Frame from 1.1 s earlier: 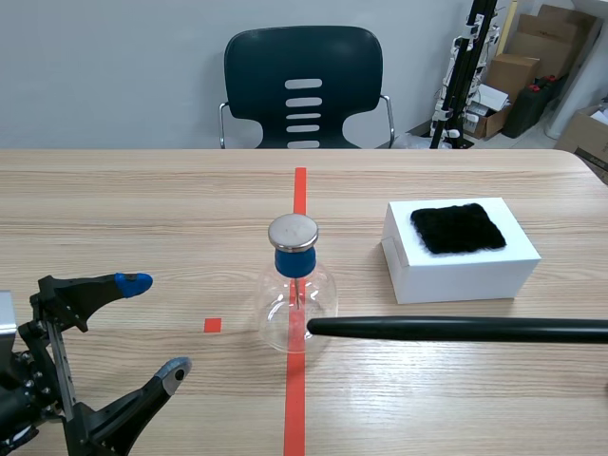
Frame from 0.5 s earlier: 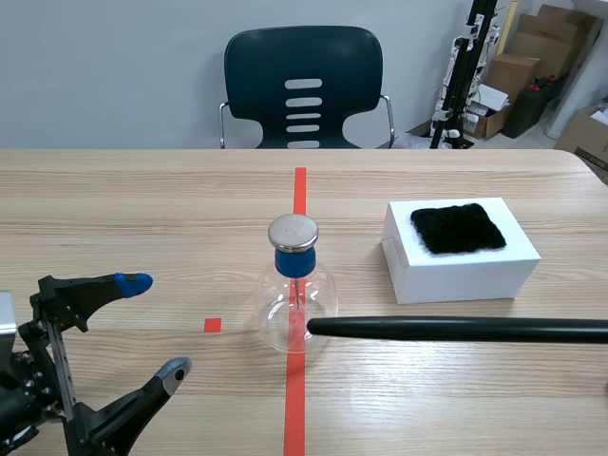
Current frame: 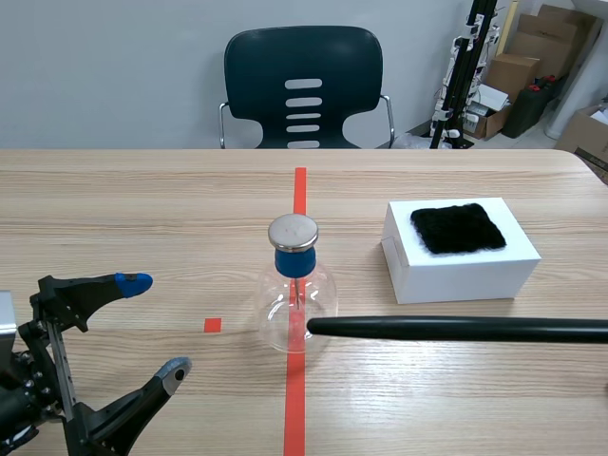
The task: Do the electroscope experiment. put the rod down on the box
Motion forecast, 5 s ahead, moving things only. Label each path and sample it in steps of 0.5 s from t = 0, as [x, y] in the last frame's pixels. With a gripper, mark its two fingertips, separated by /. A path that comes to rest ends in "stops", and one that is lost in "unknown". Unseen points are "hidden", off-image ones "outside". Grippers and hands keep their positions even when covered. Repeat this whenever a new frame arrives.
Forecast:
black rod with red end: [462, 329] hidden hidden hidden hidden [596, 147] [584, 192] [573, 228] [566, 257] [564, 272] [563, 274]
robot's right gripper: outside outside outside outside outside outside outside outside outside [605, 347]/outside [605, 341]/outside

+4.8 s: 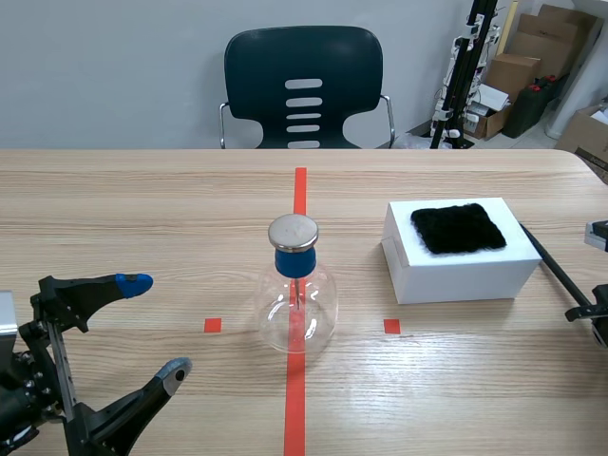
robot's left gripper: [151, 290]/[184, 359] [151, 290]/[184, 359] [151, 290]/[184, 359] [151, 290]/[184, 359] [151, 290]/[184, 359] [151, 290]/[184, 359] [151, 290]/[184, 359] [151, 290]/[184, 359] [147, 285]/[181, 352] [136, 282]/[169, 344] [48, 263]/[89, 308]
robot's right gripper: [606, 345]/outside [603, 339]/outside [571, 341]/outside [582, 312]/outside [580, 265]/outside [553, 234]/outside [529, 256]/outside [578, 262]/outside [583, 288]/outside [590, 336]/outside [589, 335]/outside

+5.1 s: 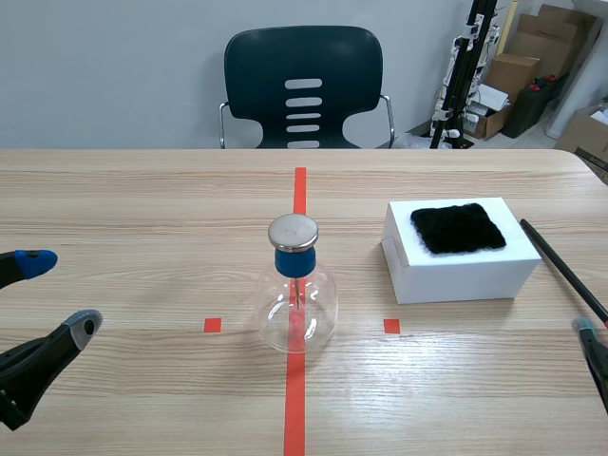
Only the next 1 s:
robot's left gripper: [54, 265]/[93, 313] [74, 241]/[124, 300] [75, 203]/[132, 272]

